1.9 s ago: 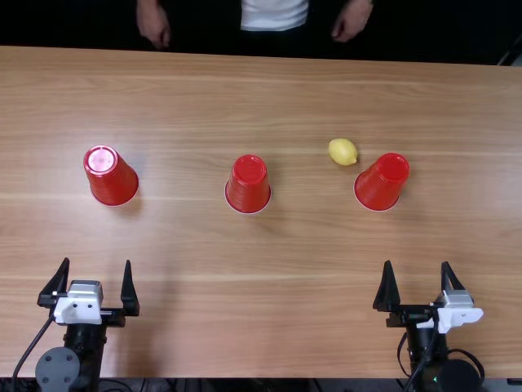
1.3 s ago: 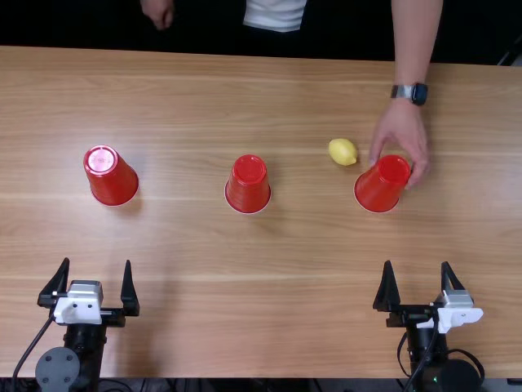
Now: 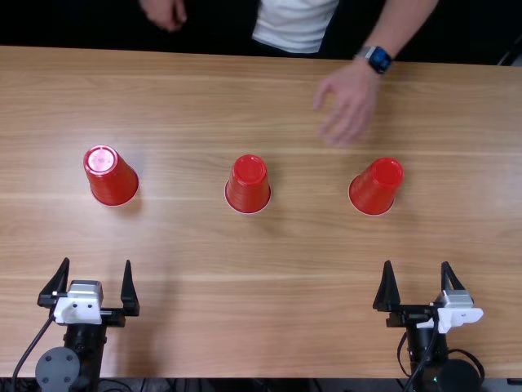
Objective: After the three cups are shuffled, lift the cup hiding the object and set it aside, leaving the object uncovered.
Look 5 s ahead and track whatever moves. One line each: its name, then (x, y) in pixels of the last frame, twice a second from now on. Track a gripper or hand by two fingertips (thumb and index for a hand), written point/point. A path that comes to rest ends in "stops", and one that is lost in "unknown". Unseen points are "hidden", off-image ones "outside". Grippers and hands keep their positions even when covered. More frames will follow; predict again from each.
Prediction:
red plastic cup: (376, 186) (376, 186) (376, 186) (376, 186) (376, 186) (362, 186) (291, 187) (244, 187) stops
red plastic cup: (111, 176) (174, 213) (226, 206) (243, 187) (243, 187) (257, 186) (328, 183) (374, 181) stops
red plastic cup: (248, 185) (192, 163) (137, 166) (116, 178) stops
hand on the left: (183, 20)/(174, 29) (171, 138)/(186, 158) (190, 169)/(215, 194) (195, 120)/(217, 136) (198, 112)/(217, 128) (233, 138)/(248, 161) (305, 141)/(324, 163) (324, 108)/(336, 129) (252, 33)/(242, 51) (217, 39)/(210, 51) (183, 44)/(177, 51)
hand on the right: (316, 109)/(322, 133) (211, 95)/(215, 131) (132, 106)/(126, 143) (146, 108)/(142, 128) (248, 114)/(257, 132) (346, 136)/(362, 165) (284, 134)/(287, 163) (269, 110)/(267, 133) (327, 61)/(335, 69) (336, 56)/(342, 62) (345, 51)/(349, 56)

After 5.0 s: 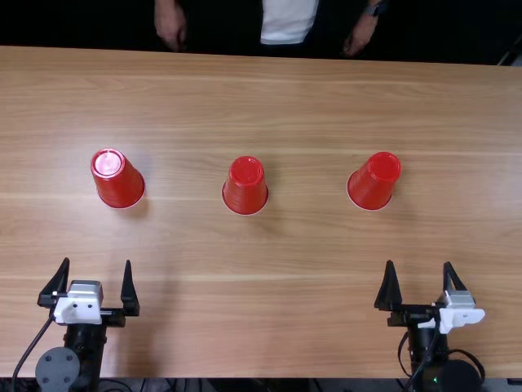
hand on the left: (183, 44)/(177, 51) (185, 35)/(178, 41) (170, 33)/(162, 39) (175, 41)/(167, 46) (179, 46)/(170, 51) (169, 49)/(160, 51) (161, 49)/(151, 51) (145, 48)/(135, 50) (130, 47)/(119, 50) stops
hand on the right: (345, 51)/(349, 56) (346, 53)/(351, 57) (329, 51)/(334, 56) (335, 45)/(339, 49) (340, 44)/(345, 48) (331, 50)/(336, 54) (325, 46)/(329, 51) (310, 47)/(314, 52) (294, 49)/(299, 54) stops
robot's left gripper: (72, 258)/(129, 261) (69, 265)/(127, 267) (33, 245)/(104, 246) (27, 239)/(99, 240) (33, 256)/(103, 257) (35, 260)/(104, 260) (43, 258)/(110, 256) (49, 254)/(115, 253) (49, 252)/(116, 251) (50, 254)/(116, 253) (52, 258)/(117, 256)
robot's right gripper: (390, 260)/(445, 260) (411, 258)/(472, 261) (425, 246)/(493, 249) (407, 241)/(472, 239) (391, 247)/(451, 242) (384, 246)/(444, 239) (329, 208)/(385, 188) (263, 186)/(312, 158) (233, 176)/(278, 149) (221, 183)/(263, 156) (214, 186)/(254, 161)

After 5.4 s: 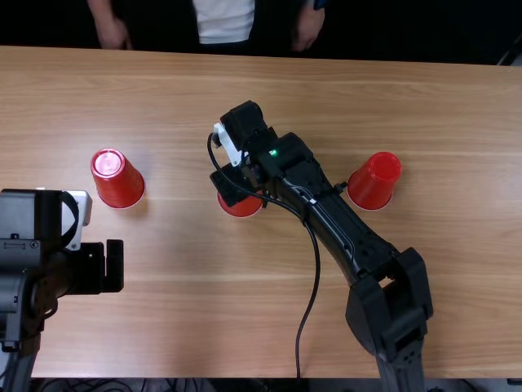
red plastic cup: (241, 189) (242, 188) (278, 193) (301, 212) (305, 238) stops
hand on the left: (130, 47)/(118, 50) (138, 48)/(127, 50) (146, 49)/(136, 51) (155, 49)/(144, 51) (164, 49)/(154, 51) (164, 48)/(154, 51) (162, 44)/(155, 48) (163, 41)/(156, 46) (165, 39)/(159, 45) (170, 40)/(164, 47) (179, 42)/(172, 48)
hand on the right: (294, 47)/(299, 51) (301, 47)/(306, 51) (309, 48)/(314, 52) (318, 49)/(322, 54) (326, 51)/(331, 56) (328, 53)/(333, 58) (329, 51)/(334, 56) (332, 47)/(338, 52) (337, 43)/(345, 49) (341, 43)/(352, 48) (347, 48)/(356, 53)
robot's left gripper: (52, 258)/(117, 256) (52, 258)/(117, 256) (52, 258)/(117, 257) (52, 259)/(117, 257) (50, 263)/(116, 261) (49, 264)/(115, 262) (47, 266)/(114, 264) (50, 282)/(116, 280) (54, 296)/(117, 293) (62, 304)/(121, 298) (49, 309)/(105, 296)
robot's right gripper: (219, 186)/(252, 164) (228, 189)/(253, 173) (252, 182)/(281, 165) (297, 223)/(326, 210) (294, 234)/(321, 222) (290, 233)/(329, 215) (332, 213)/(385, 197) (384, 248)/(445, 241) (399, 275)/(462, 273) (409, 307)/(472, 311) (399, 318)/(458, 322)

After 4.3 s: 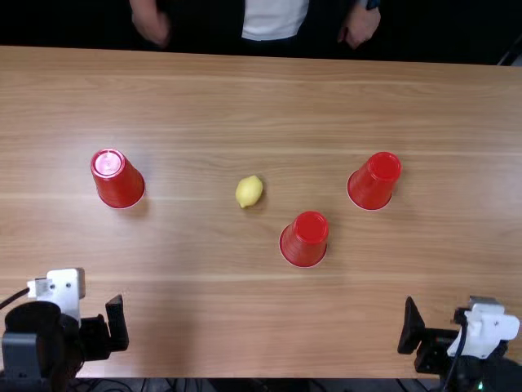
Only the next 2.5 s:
hand on the left: (168, 39)/(162, 46) (176, 41)/(169, 48) (190, 42)/(183, 49) (214, 40)/(206, 48) (226, 35)/(219, 44) (228, 36)/(220, 45)
hand on the right: (341, 40)/(352, 47) (345, 47)/(354, 51) (356, 51)/(366, 55) (379, 51)/(393, 57) (394, 46)/(415, 57) (399, 43)/(414, 53)
robot's left gripper: (59, 302)/(120, 295) (54, 310)/(112, 300) (45, 282)/(102, 271) (56, 265)/(111, 258) stops
robot's right gripper: (409, 297)/(472, 301) (398, 320)/(458, 324) (414, 287)/(478, 292) (407, 258)/(468, 262) (396, 259)/(453, 263) (396, 259)/(453, 263)

